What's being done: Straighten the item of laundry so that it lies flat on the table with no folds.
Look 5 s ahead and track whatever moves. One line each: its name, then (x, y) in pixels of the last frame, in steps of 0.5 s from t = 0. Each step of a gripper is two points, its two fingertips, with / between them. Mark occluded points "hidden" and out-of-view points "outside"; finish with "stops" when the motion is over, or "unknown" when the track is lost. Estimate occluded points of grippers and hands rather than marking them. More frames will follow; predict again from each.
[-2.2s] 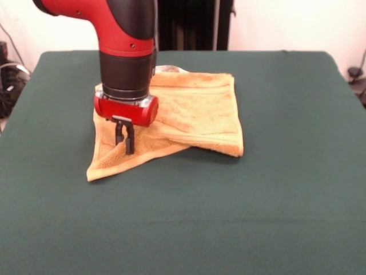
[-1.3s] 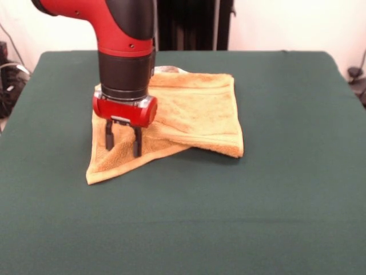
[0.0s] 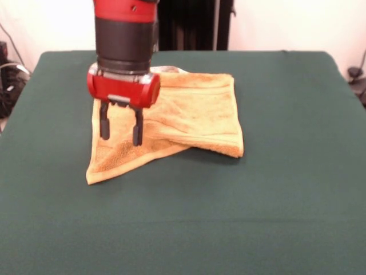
gripper: (132, 146)/(109, 140) (155, 119)/(129, 114) (165, 105)/(139, 100) (175, 99)/(152, 95) (183, 97)/(162, 93) (187, 108)/(167, 104) (184, 115)/(166, 111) (184, 117)/(165, 113) (185, 113)/(166, 109) (188, 94)/(170, 91) (189, 97)/(172, 93)

